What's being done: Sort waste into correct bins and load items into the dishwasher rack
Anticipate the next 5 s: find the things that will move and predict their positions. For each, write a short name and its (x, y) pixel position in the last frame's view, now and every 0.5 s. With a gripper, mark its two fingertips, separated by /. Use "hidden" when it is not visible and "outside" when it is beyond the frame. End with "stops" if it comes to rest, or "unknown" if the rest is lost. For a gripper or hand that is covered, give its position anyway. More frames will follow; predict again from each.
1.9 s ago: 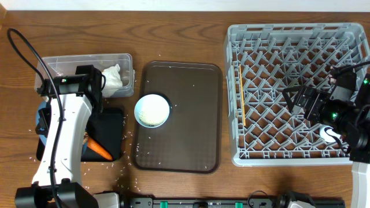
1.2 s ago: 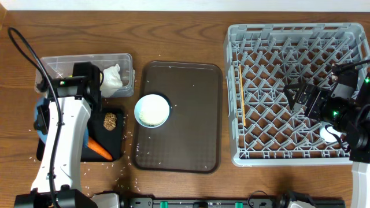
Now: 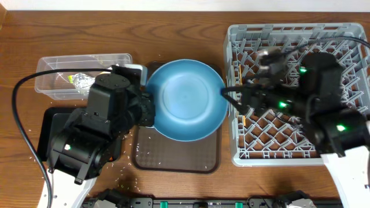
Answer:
large blue plate: (187, 100) (200, 96) (213, 92) (270, 71) (356, 38) (360, 55) (335, 58) (322, 59) (310, 60) (309, 61) (307, 61)
robot's left gripper: (152, 95)/(153, 95) (158, 91)/(159, 91) (145, 84)/(177, 91) (144, 83)/(177, 91) (144, 86)/(176, 93) (144, 86)/(176, 93) (143, 88)/(176, 95) (143, 89)/(175, 96) (142, 92)/(175, 99) stops
robot's right gripper: (220, 90)/(237, 81) (215, 86)/(217, 85) (233, 80)/(233, 80) (310, 73)/(310, 73) outside outside (344, 31)/(344, 31) (337, 37)/(337, 37) (320, 46)/(338, 36) (291, 49)/(308, 36) (244, 71)/(264, 56)

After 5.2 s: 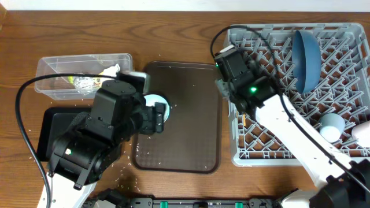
small light blue bowl: (152, 110) (152, 110) (152, 110) (152, 110) (152, 110) (152, 110) (158, 110) (165, 110) stops
white rice: (153, 111) (153, 111) (153, 111) (153, 111) (153, 111) (153, 111) (159, 111) (165, 111) stops
robot's left gripper: (134, 102)/(163, 107) (123, 112)/(150, 109) (150, 110)/(169, 111) (167, 115)/(178, 117) (154, 113)/(166, 114) (134, 110)/(144, 109) (144, 110)/(151, 109) (144, 118)/(155, 118) (162, 111)/(175, 113) (176, 115)/(186, 119) (183, 118)/(183, 118)
robot's right gripper: (223, 81)/(244, 71) (205, 91)/(225, 87) (240, 84)/(263, 85) (249, 86)/(272, 88) stops

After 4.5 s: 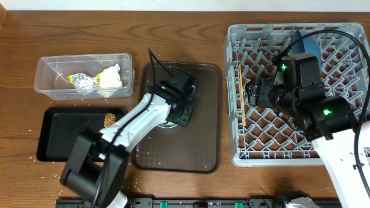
small light blue bowl: (167, 111) (167, 110) (167, 109) (167, 109) (163, 112) (134, 111) (91, 116) (82, 122) (78, 124) (75, 126) (73, 127)
white rice: (167, 113) (167, 113) hidden hidden (160, 114) (134, 113) (88, 121) (83, 146) (81, 145) (79, 145) (77, 144)
robot's left gripper: (176, 115)/(186, 119) (183, 118)/(183, 118) (178, 116)/(186, 119) (182, 117)/(183, 118) (177, 123)/(178, 123) (154, 108)/(155, 108) (100, 103)/(100, 103) (84, 115)/(84, 115) (77, 116)/(77, 116) stops

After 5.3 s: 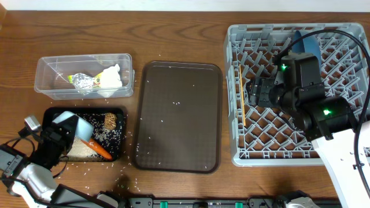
small light blue bowl: (74, 126) (115, 99) (148, 113) (174, 120) (187, 129) (187, 124) (186, 115) (189, 110) (195, 106) (207, 98) hidden
robot's left gripper: (76, 117)/(76, 116) (118, 94)/(119, 94) (165, 123)/(166, 123) (184, 139)/(185, 140) (193, 154)/(193, 155) (190, 144)/(190, 144) (194, 131)/(194, 132) (196, 128)/(196, 129) (202, 125)/(202, 127) (199, 118)/(200, 128) (190, 115)/(193, 125)
robot's right gripper: (248, 85)/(273, 88) (247, 84)/(270, 86) (243, 83)/(264, 83) (220, 80)/(239, 75) (193, 98)/(205, 89) (192, 113)/(203, 106) (195, 109)/(204, 104) (199, 106)/(205, 103) (205, 101)/(205, 101) (218, 94)/(218, 94) (250, 70)/(250, 70)

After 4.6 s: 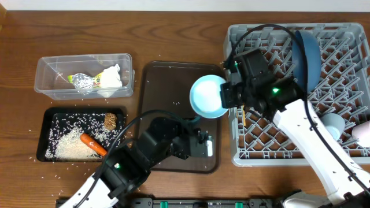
robot's left gripper: (199, 118)/(200, 128) (184, 111)/(189, 123) (160, 99)/(185, 123) (159, 100)/(184, 123) (159, 100)/(184, 123) (159, 100)/(184, 123) (161, 100)/(185, 123) (163, 100)/(186, 124) (166, 101)/(187, 125) (168, 102)/(188, 126) (168, 103)/(188, 126)
robot's right gripper: (224, 92)/(224, 92) (263, 65)/(263, 65) (348, 56)/(348, 56) outside outside outside outside outside outside outside outside

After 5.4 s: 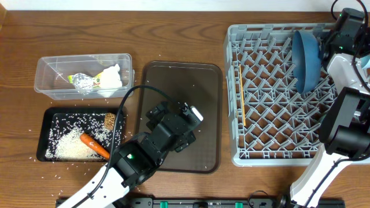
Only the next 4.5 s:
small light blue bowl: (364, 55) hidden hidden hidden (273, 53) (268, 63) (264, 69) (253, 79) (245, 85) (244, 86)
robot's right gripper: outside outside (341, 0)/(341, 0) (290, 25)/(290, 25) (274, 42)/(274, 42) (269, 51)/(269, 51) (266, 59)/(266, 59) (249, 71)/(253, 66) (235, 82)/(247, 70) (223, 54)/(243, 47)

